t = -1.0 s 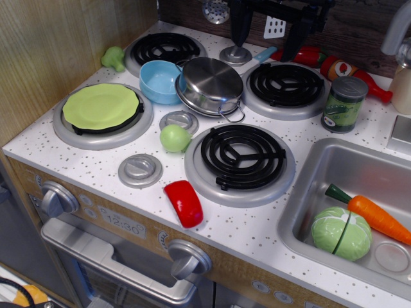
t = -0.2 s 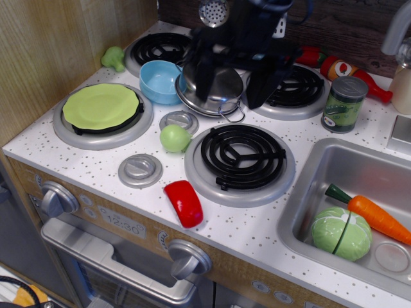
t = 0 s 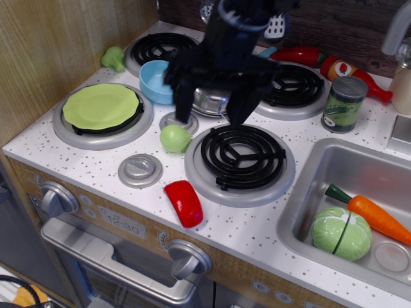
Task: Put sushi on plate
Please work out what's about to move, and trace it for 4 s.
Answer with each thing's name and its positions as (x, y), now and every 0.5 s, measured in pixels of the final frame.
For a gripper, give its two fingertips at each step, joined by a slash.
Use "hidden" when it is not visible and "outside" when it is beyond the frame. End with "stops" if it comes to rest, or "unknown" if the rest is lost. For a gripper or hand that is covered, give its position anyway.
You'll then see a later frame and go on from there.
red and white sushi: (184, 203) (184, 203) (184, 203) (186, 204) (194, 206) (174, 180) (118, 88) (114, 96) (110, 100)
black gripper: (182, 123)/(235, 126) (165, 177)/(217, 171) (169, 205)/(217, 196) (167, 217)/(212, 206) (175, 222)/(209, 212) (156, 193)/(189, 186) (101, 101)/(135, 101) (98, 107)/(132, 106) (91, 105)/(131, 103)

